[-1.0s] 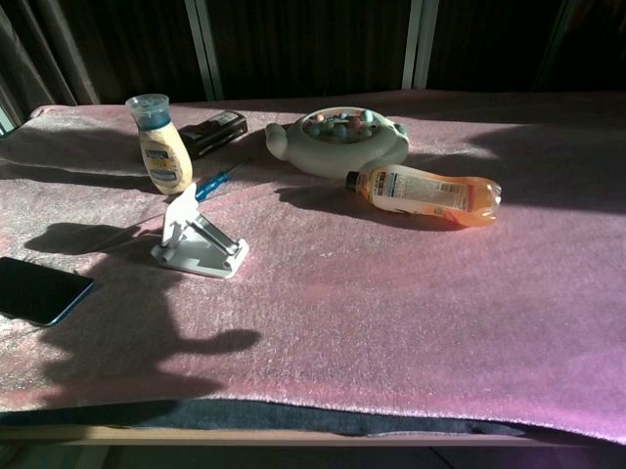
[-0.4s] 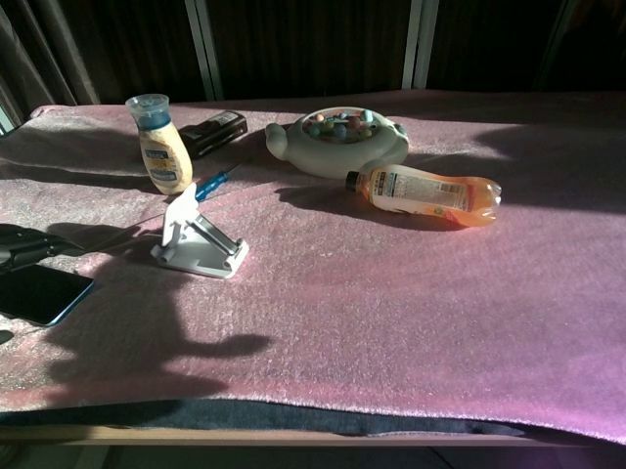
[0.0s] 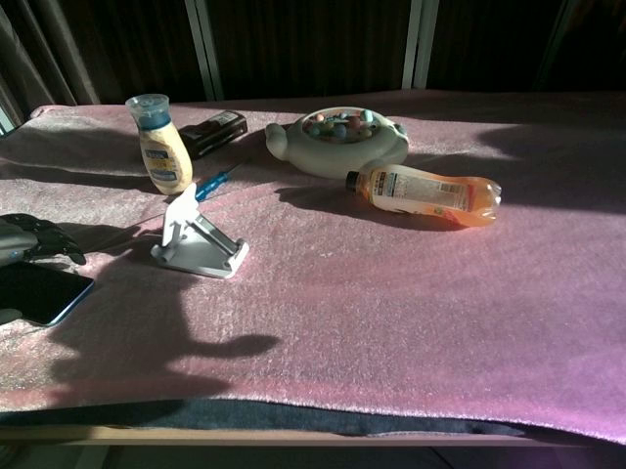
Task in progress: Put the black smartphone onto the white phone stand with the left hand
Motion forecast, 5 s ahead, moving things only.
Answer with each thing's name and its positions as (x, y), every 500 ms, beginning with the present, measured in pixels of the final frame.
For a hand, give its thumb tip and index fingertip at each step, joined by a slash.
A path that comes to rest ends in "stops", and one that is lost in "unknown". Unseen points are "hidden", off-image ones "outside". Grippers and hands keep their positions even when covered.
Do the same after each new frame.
black smartphone with teal back: (30, 291) (30, 291) (32, 291) (35, 293) (38, 281) (40, 242) (33, 195) (52, 157) (113, 150) (149, 170) (156, 184)
left robot hand: (19, 315)/(82, 261) (14, 318)/(75, 268) (15, 319)/(74, 271) (21, 322)/(78, 272) (26, 309)/(75, 253) (20, 265)/(57, 199) (8, 210)/(36, 149) (28, 169)/(47, 110) (92, 165)/(106, 102) (128, 184)/(143, 118) (139, 197)/(153, 135)

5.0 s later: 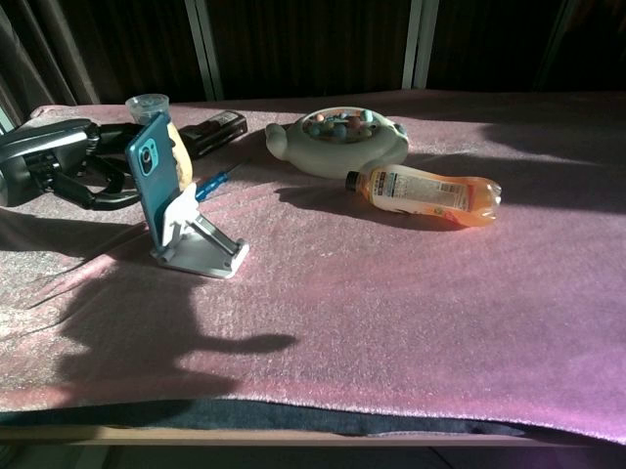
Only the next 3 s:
black smartphone with teal back: (156, 184) (158, 189) (157, 192) (161, 195) (170, 200) stops
left robot hand: (139, 197)/(153, 135) (141, 200)/(156, 141) (140, 203)/(157, 145) (141, 209)/(162, 147) (144, 220)/(173, 149) (111, 203)/(148, 129) outside

